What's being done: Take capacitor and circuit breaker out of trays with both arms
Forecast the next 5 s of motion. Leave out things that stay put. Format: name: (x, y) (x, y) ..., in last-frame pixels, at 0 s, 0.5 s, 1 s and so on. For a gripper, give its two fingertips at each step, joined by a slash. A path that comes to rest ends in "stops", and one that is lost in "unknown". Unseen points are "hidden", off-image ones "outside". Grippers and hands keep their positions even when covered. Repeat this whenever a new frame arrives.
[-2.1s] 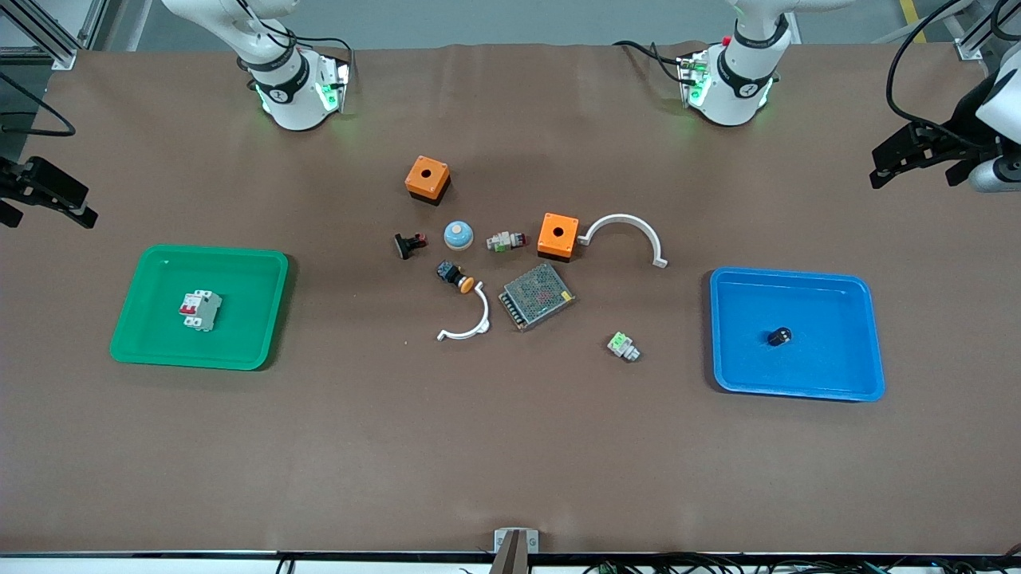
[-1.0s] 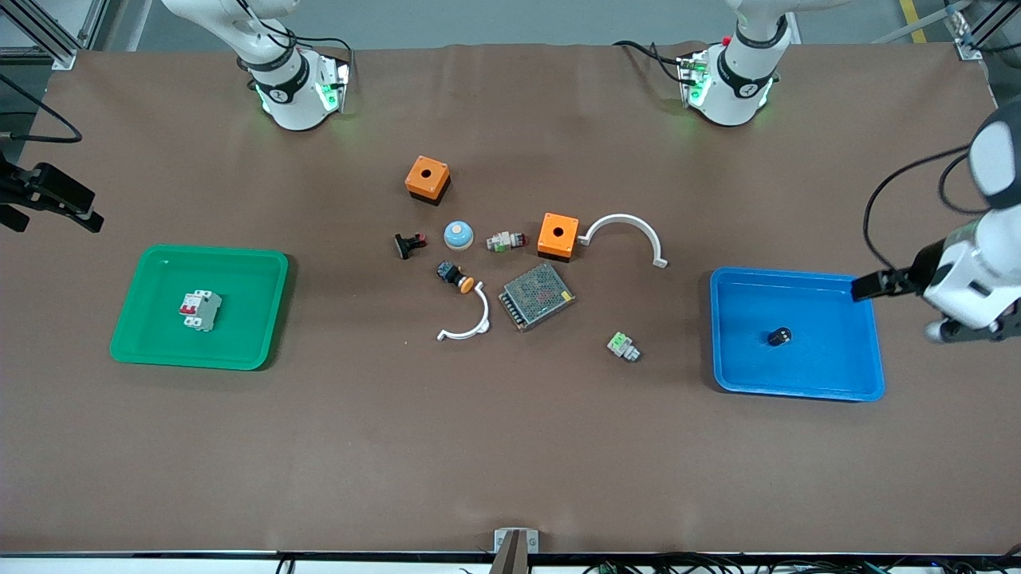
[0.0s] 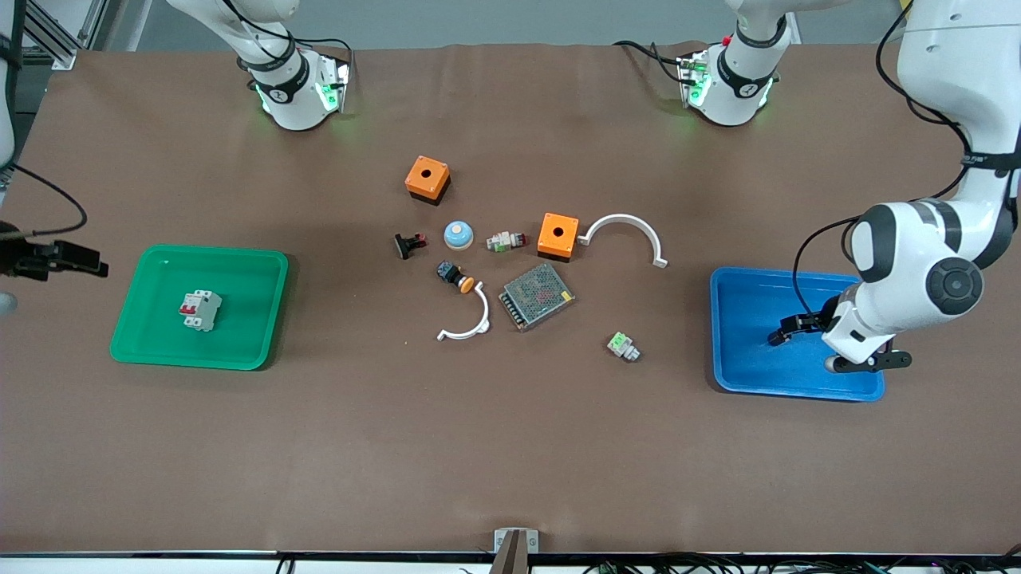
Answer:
small black capacitor: (779, 336) (779, 336) (778, 336) (773, 334) (743, 326) (713, 319) (635, 296) (610, 290) (611, 288) (616, 288) (621, 287)
white and red circuit breaker: (199, 309) (199, 309) (199, 309) (199, 309) (198, 311) (196, 312) (222, 319) (313, 320) (358, 321) (396, 323) (429, 323)
robot's left gripper: (787, 330)/(828, 326) (776, 335)/(808, 332) (769, 334)/(796, 331) (770, 336)/(788, 333) (777, 341)/(792, 339) (724, 326)/(739, 322) (637, 296)/(651, 289) (611, 288)/(624, 281) (604, 298)/(634, 281) (653, 334)/(689, 308) (759, 377)/(798, 351)
robot's right gripper: (48, 273)/(103, 270) (89, 298)/(138, 294) (140, 301)/(184, 298) (170, 310)/(211, 308) (185, 308)/(209, 307) (185, 309)/(202, 309) (209, 318)/(228, 317) (304, 315)/(324, 316) (382, 315)/(401, 318) (411, 322)/(428, 325) (420, 318)/(437, 320)

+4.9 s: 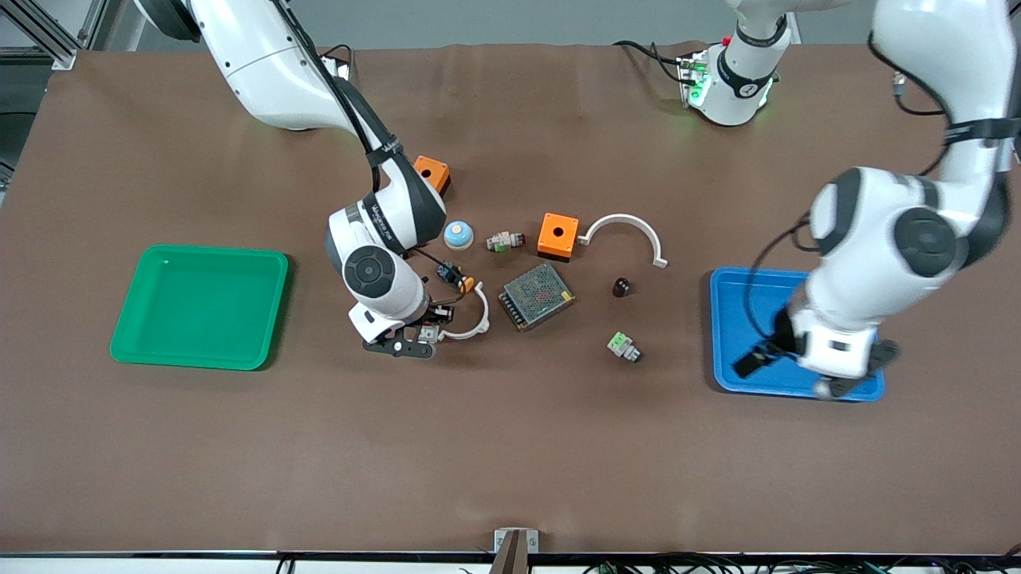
robot's left gripper: (742, 372)/(780, 346) (838, 362)/(884, 337) (875, 311)/(933, 293) (927, 236)/(1002, 231) (906, 196)/(979, 195) (886, 189)/(957, 190) (878, 177)/(948, 179) (869, 176)/(936, 174) (854, 176)/(921, 171) stops
robot's right gripper: (419, 318)/(436, 320) (417, 317)/(434, 319) (406, 312)/(438, 317) (348, 251)/(399, 257) (229, 195)/(285, 197) (112, 207)/(168, 205) (36, 207)/(102, 206) (22, 219)/(90, 218) stops

